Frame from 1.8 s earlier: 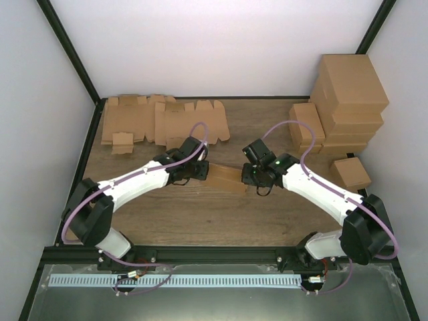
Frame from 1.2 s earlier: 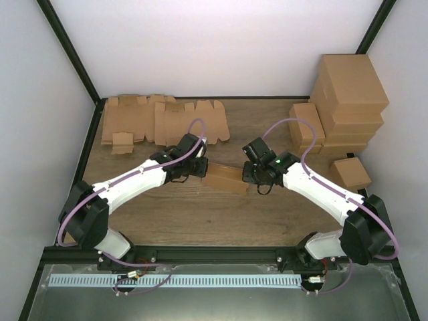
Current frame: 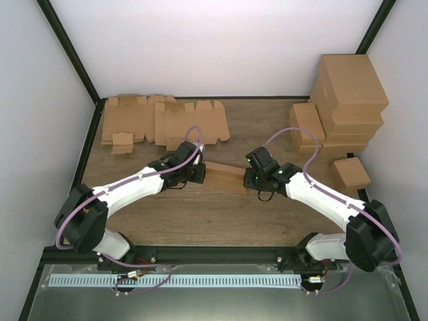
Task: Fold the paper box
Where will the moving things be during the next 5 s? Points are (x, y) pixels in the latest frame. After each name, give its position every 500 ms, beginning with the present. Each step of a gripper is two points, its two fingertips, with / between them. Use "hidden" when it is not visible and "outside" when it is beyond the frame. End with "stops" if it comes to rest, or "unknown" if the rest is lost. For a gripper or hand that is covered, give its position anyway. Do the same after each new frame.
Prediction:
small brown cardboard box: (223, 178) (221, 178) (221, 178) (221, 179) (221, 179) (221, 179) (221, 179) (221, 180) (221, 181) (222, 186) (222, 194)
robot's left gripper: (202, 170)/(203, 171) (194, 169)/(205, 172) (202, 155)/(202, 155) (206, 166)/(206, 166) (204, 169)/(205, 169) (205, 167)/(205, 167) (204, 167)/(205, 167) (204, 167)/(204, 167) (205, 169)/(205, 169) (204, 184)/(206, 184) (188, 184)/(203, 180)
robot's right gripper: (248, 180)/(251, 181) (240, 181)/(255, 183) (239, 166)/(239, 166) (239, 173)/(239, 173) (238, 181)/(238, 181) (239, 179)/(239, 179) (237, 180)/(238, 180) (238, 179)/(238, 179) (237, 181)/(237, 181) (235, 194)/(235, 194) (235, 191)/(242, 192)

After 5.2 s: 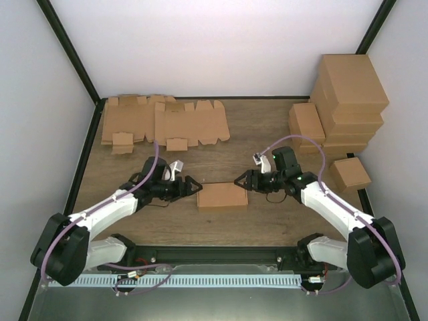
small brown cardboard box: (223, 197) (223, 197) (222, 197) (220, 197) (220, 196) (219, 196) (222, 190) (229, 173) (278, 136) (314, 112) (313, 117)
robot's left gripper: (190, 192)/(202, 187) (190, 200)/(198, 197) (197, 199)/(201, 197) (196, 197)/(197, 197) (196, 197)/(197, 197) (196, 197)/(197, 197) (195, 197)/(197, 197) (183, 166)/(197, 165) (175, 171)/(190, 170) (175, 174)/(189, 174) (179, 176)/(193, 175)
robot's right gripper: (235, 182)/(244, 184) (237, 187)/(251, 191) (238, 193)/(253, 197) (239, 194)/(254, 199) (240, 196)/(246, 202) (239, 192)/(245, 200) (238, 193)/(243, 199) (246, 176)/(251, 183) (303, 122)/(304, 131) (320, 123)/(319, 133) (318, 126)/(316, 136)

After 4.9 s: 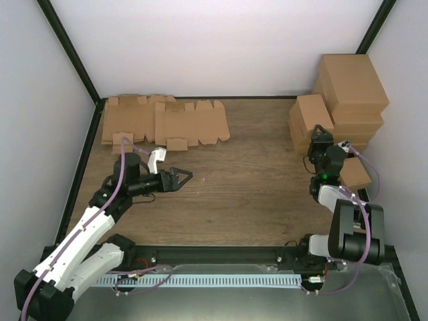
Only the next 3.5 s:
robot's left gripper: (179, 176)/(192, 175) (182, 177)/(196, 175) (183, 177)/(197, 176) (183, 177)/(196, 175) (183, 177)/(196, 175) (183, 176)/(196, 175) (182, 177)/(196, 176) (167, 169)/(185, 171)
robot's right gripper: (319, 126)/(316, 136) (316, 128)/(314, 137) (318, 123)/(314, 138) (320, 127)/(316, 149) (302, 129)/(309, 138) (288, 134)/(288, 134) (282, 127)/(291, 129) (274, 152)/(296, 151)

